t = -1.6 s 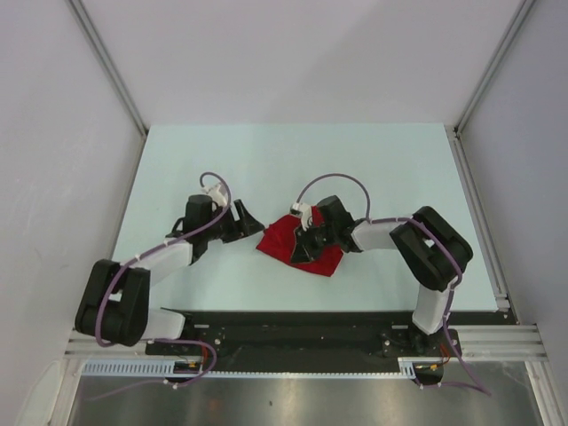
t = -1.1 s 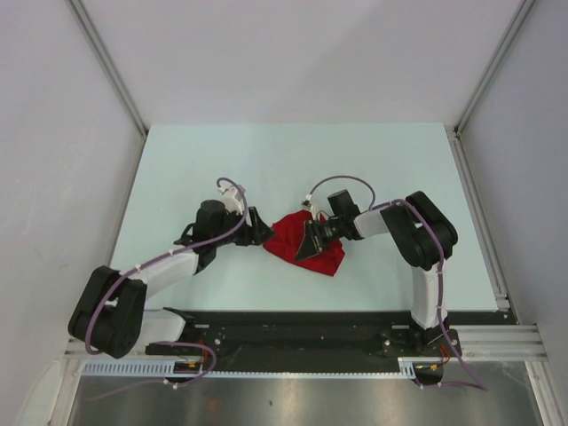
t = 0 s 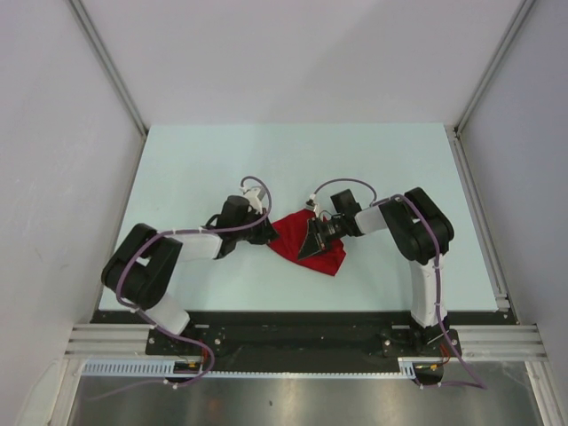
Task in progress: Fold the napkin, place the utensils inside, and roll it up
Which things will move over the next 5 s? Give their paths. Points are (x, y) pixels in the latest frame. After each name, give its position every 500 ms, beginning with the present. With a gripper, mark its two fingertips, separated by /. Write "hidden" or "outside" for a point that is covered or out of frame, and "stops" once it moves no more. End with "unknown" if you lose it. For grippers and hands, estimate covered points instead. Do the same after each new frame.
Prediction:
robot's left gripper: (278, 235)/(278, 235) (281, 233)/(281, 233) (282, 234)/(282, 234) (282, 234)/(282, 234) (255, 228)/(272, 225) (249, 229)/(267, 225) (257, 234)/(275, 231) (268, 235)/(277, 235) (273, 236)/(273, 236) stops
robot's right gripper: (299, 258)/(299, 258) (299, 251)/(307, 252) (286, 254)/(300, 239) (295, 263)/(304, 249) (299, 255)/(301, 253) (294, 256)/(295, 255) (291, 260)/(292, 260) (293, 260)/(294, 260) (294, 253)/(302, 250) (280, 265)/(291, 248) (290, 267)/(296, 254)

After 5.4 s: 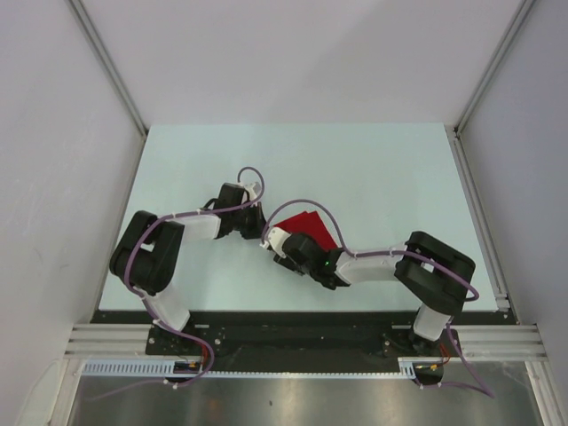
robot's left gripper: (273, 236)/(273, 236) (266, 233)/(279, 231) (250, 226)/(267, 223) (260, 226)/(275, 226) (272, 232)/(275, 232) (276, 229)/(276, 229) (278, 229)/(278, 229) (279, 229)/(279, 229) (280, 228)/(280, 228) (275, 219)/(287, 218) (258, 212)/(276, 210)
robot's right gripper: (293, 258)/(299, 248) (293, 252)/(296, 249) (291, 251)/(293, 249) (294, 252)/(296, 251) (295, 251)/(297, 250) (294, 246)/(302, 244) (291, 240)/(304, 229) (296, 255)/(305, 242) (301, 248)/(310, 236) (300, 241)/(303, 238) (303, 242)/(305, 240)

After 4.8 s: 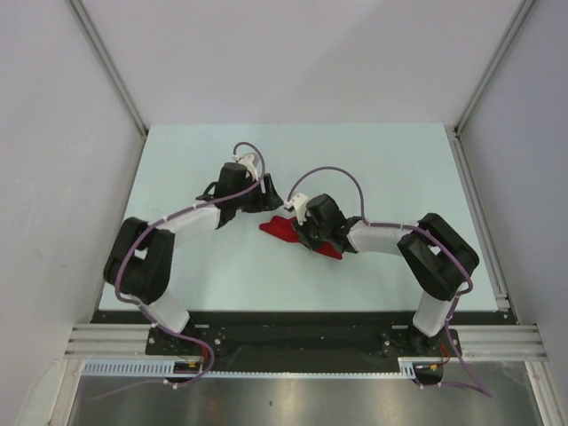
red napkin: (304, 237) (309, 238) (309, 238) (311, 238) (311, 238) (310, 238) (310, 241) stops
robot's left gripper: (264, 204)/(282, 202) (259, 222)/(277, 221) (273, 224)/(286, 222) (284, 224)/(284, 224) (284, 226)/(284, 226) (282, 226)/(286, 225) (262, 206)/(281, 204) (271, 221)/(288, 221) (286, 229)/(287, 229) (289, 225)/(289, 225) (290, 225)/(290, 225)
robot's right gripper: (301, 241)/(303, 238) (305, 242)/(308, 241) (305, 242)/(307, 241) (299, 240)/(312, 232) (294, 242)/(308, 228) (301, 239)/(306, 234) (303, 242)/(305, 240) (304, 244)/(305, 244) (302, 242)/(306, 244) (302, 230)/(314, 225) (300, 249)/(313, 234)

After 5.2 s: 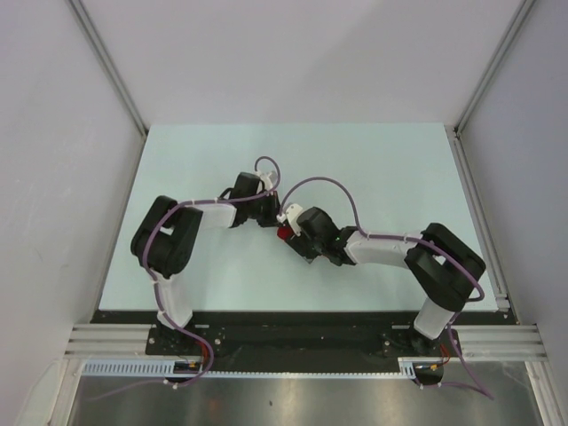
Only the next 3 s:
red napkin: (314, 241) (314, 237) (317, 233) (322, 228) (323, 225) (324, 221) (325, 219)
robot's left gripper: (290, 224)/(290, 224) (286, 222)/(298, 220) (255, 199)/(275, 193) (247, 189)/(269, 183) (236, 188)/(258, 183) (198, 193)/(222, 187) (185, 195)/(212, 193)
robot's right gripper: (304, 249)/(316, 233) (305, 240)/(314, 231) (308, 235)/(314, 231) (317, 224)/(324, 224) (318, 213)/(333, 215) (297, 200)/(322, 198) (368, 188)/(395, 193)

